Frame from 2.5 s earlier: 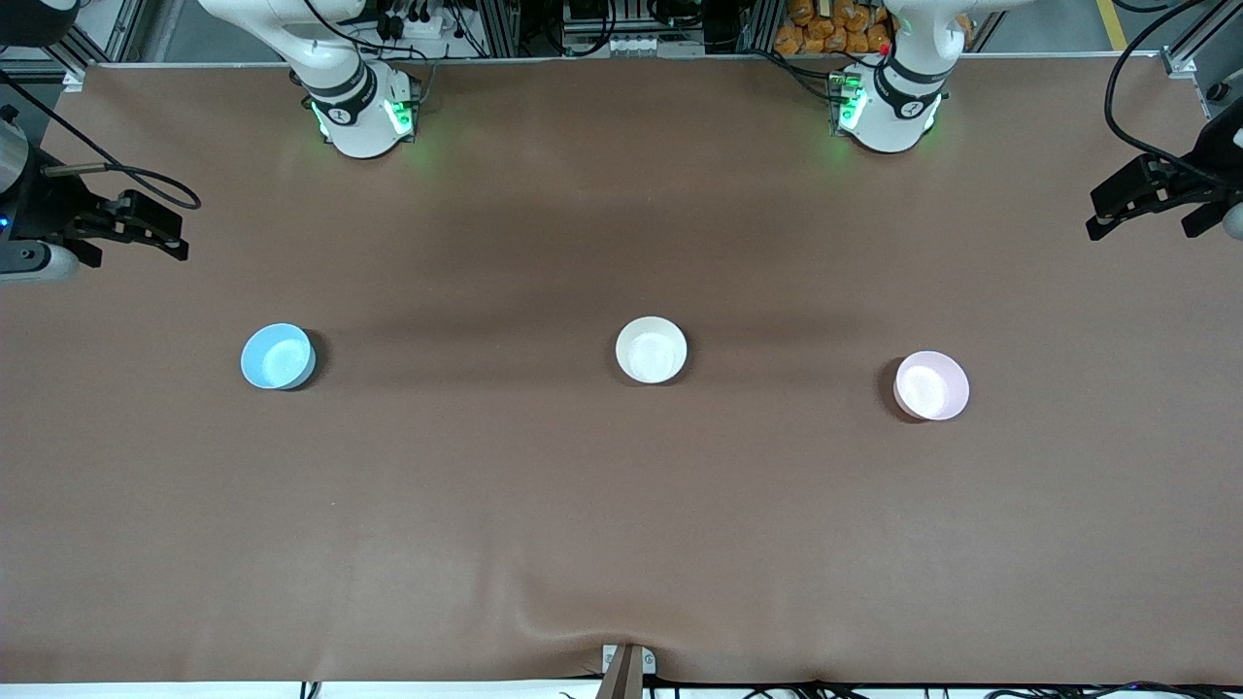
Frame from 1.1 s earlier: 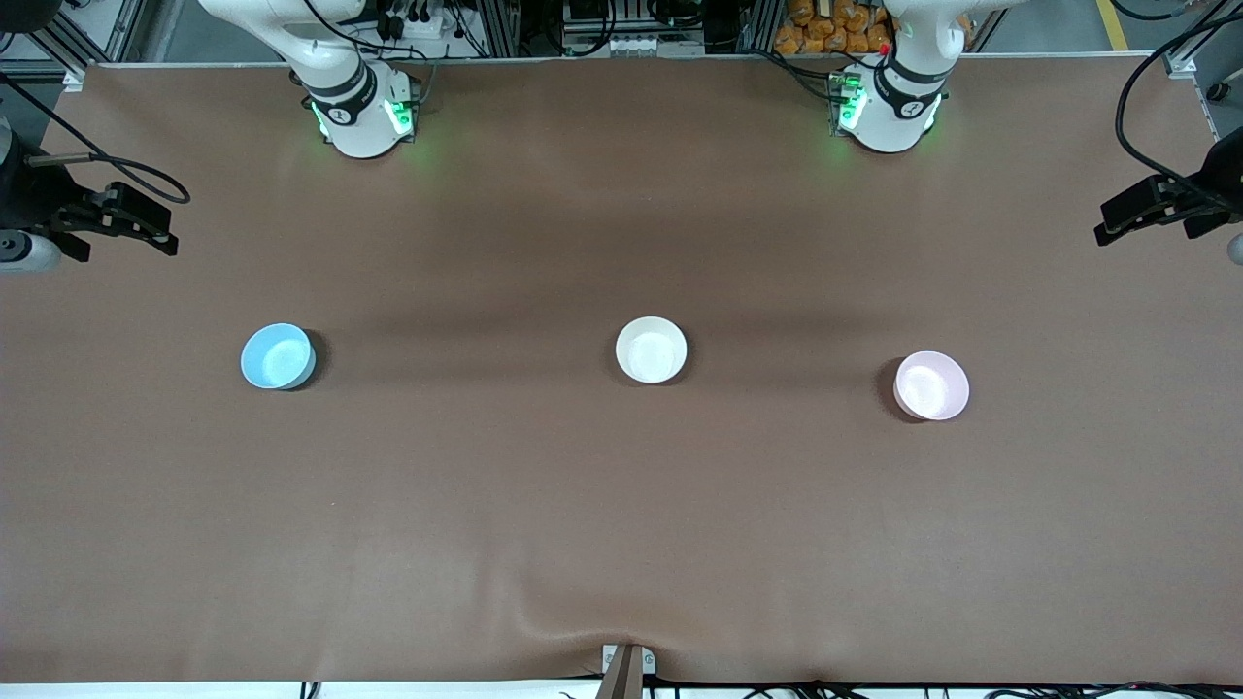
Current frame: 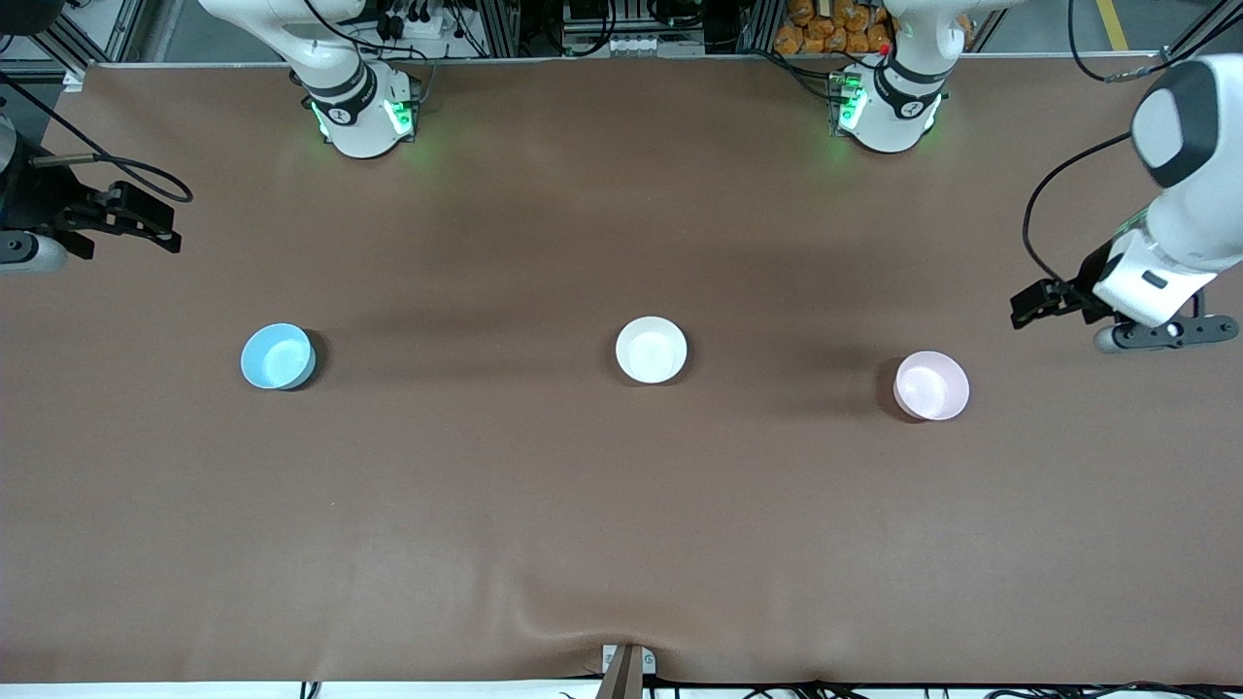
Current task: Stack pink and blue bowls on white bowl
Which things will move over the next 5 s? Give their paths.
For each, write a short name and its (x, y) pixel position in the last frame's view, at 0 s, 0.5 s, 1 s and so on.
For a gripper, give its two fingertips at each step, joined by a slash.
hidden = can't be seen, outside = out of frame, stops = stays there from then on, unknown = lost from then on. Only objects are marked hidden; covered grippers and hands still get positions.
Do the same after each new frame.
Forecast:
pink bowl: (930, 386) (930, 386) (930, 386) (930, 386) (930, 386) (926, 387) (910, 390) (842, 388) (760, 378) (714, 375) (669, 372)
robot's left gripper: (1018, 324)/(1083, 318) (996, 357)/(1055, 350) (974, 395)/(1029, 389) (957, 404)/(1008, 398) (947, 390)/(982, 385) (950, 386)/(956, 385) (939, 392)/(941, 392) (872, 385)/(873, 385) (788, 374)/(790, 374) (735, 375)/(736, 375) (694, 368)/(696, 367)

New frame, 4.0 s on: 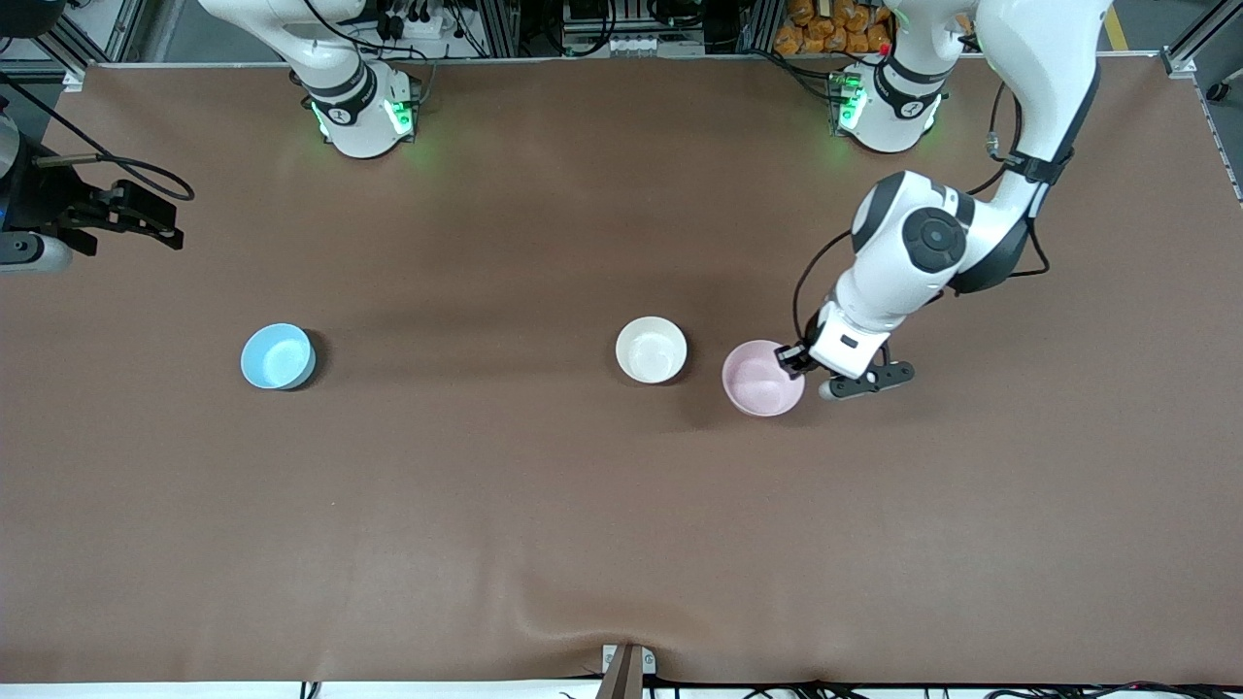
pink bowl: (763, 379) (718, 375) (673, 372) (645, 367) (655, 366) (654, 356) (649, 344) stops
robot's left gripper: (792, 374)/(794, 374) (738, 375)/(740, 374) (698, 369)/(700, 369) (672, 358)/(673, 357) (683, 355)/(684, 354) (683, 349)/(684, 348) (675, 328)/(677, 327) (680, 326)/(682, 325) (678, 353)/(710, 332) (835, 362)/(894, 331) (955, 320)/(1022, 295)
robot's right gripper: (98, 247)/(177, 242) (98, 247)/(177, 241) (98, 247)/(177, 241) (98, 247)/(177, 241) (98, 247)/(177, 241) (99, 247)/(178, 241) (99, 247)/(178, 241) (99, 247)/(178, 241) (99, 247)/(178, 241) (110, 259)/(186, 254) (137, 310)/(205, 309)

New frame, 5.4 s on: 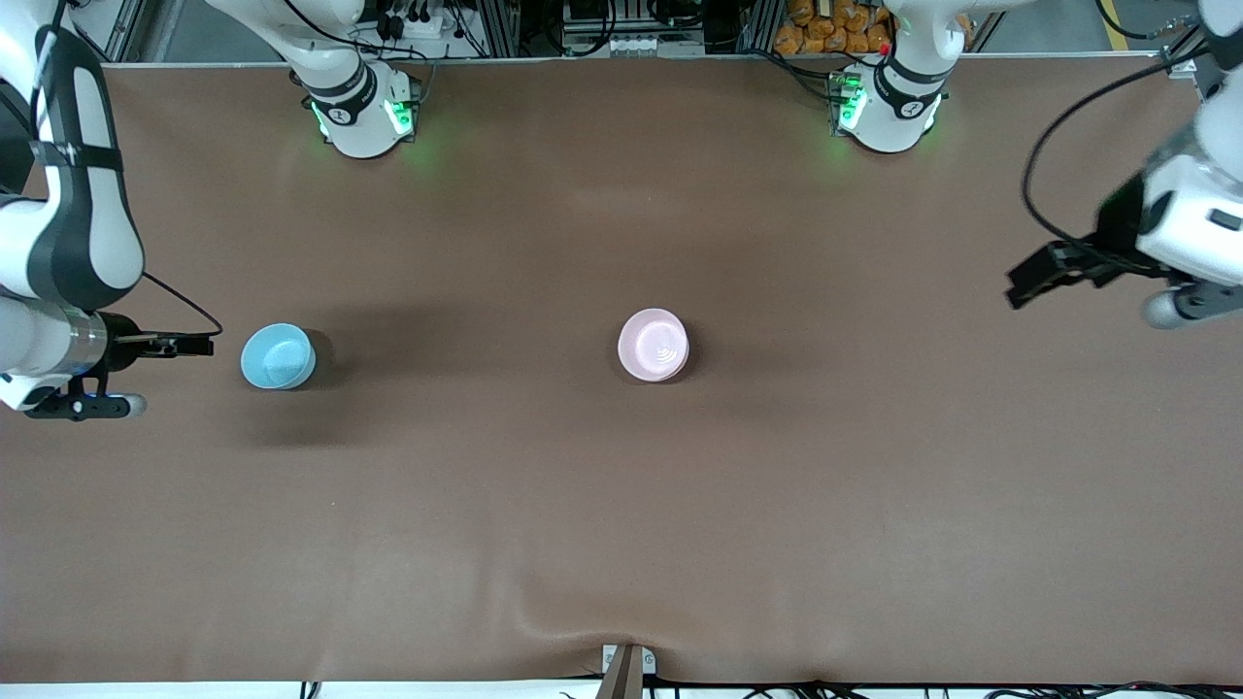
blue bowl: (278, 357) (278, 357) (281, 358) (301, 360) (320, 363) (361, 364) (492, 360) (607, 340) (649, 334) (659, 342) (660, 343)
robot's left gripper: (1016, 302)/(1091, 282) (1049, 296)/(1126, 277) (1069, 281)/(1149, 266) (1085, 271)/(1165, 256) (1074, 270)/(1155, 255) (1071, 269)/(1151, 255) (1065, 264)/(1145, 250) (1062, 257)/(1141, 243) stops
robot's right gripper: (146, 347)/(206, 347) (192, 362)/(242, 359) (219, 361)/(256, 359) (236, 357)/(253, 357) (249, 356)/(250, 356) (329, 360)/(331, 360) (463, 345)/(464, 346) (586, 320)/(587, 321) (624, 317)/(625, 317) (635, 322)/(636, 323) (606, 336)/(631, 357)

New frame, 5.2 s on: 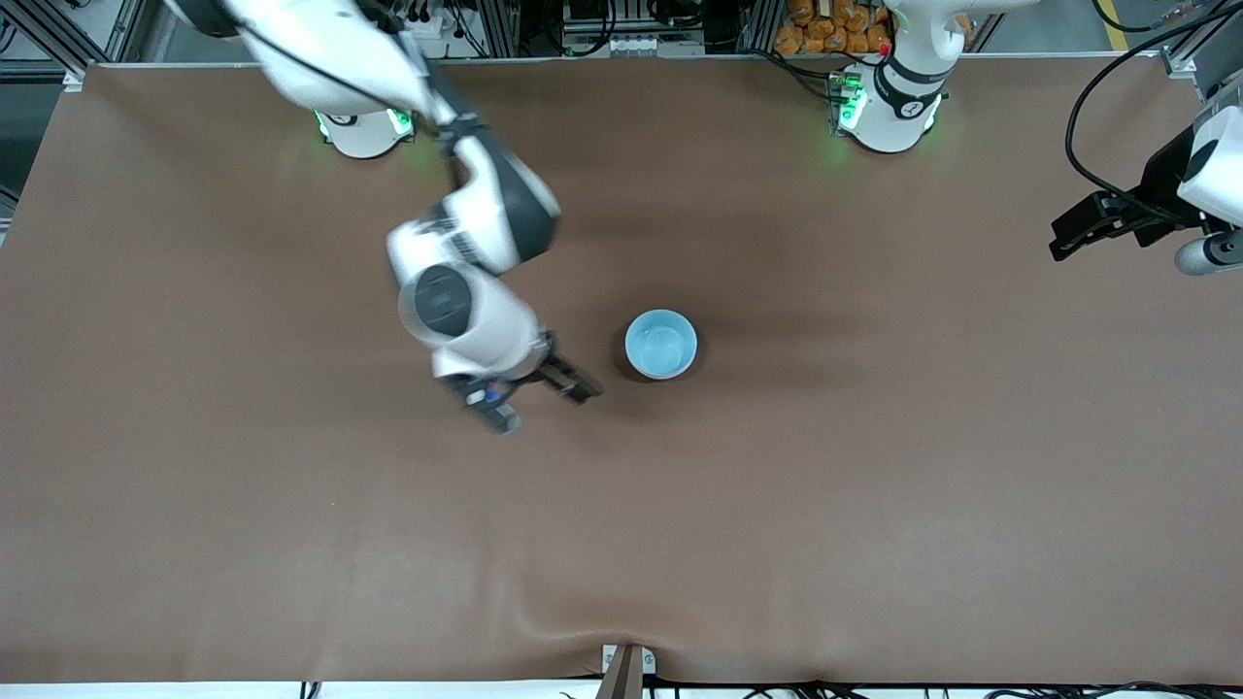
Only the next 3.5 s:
robot's right gripper: (540, 355)/(580, 388) (416, 374)/(472, 401) (288, 381)/(355, 396) (114, 312)/(193, 303) (68, 240)/(152, 230) (84, 223)/(169, 213) (70, 225)/(155, 215) (58, 225)/(144, 217)

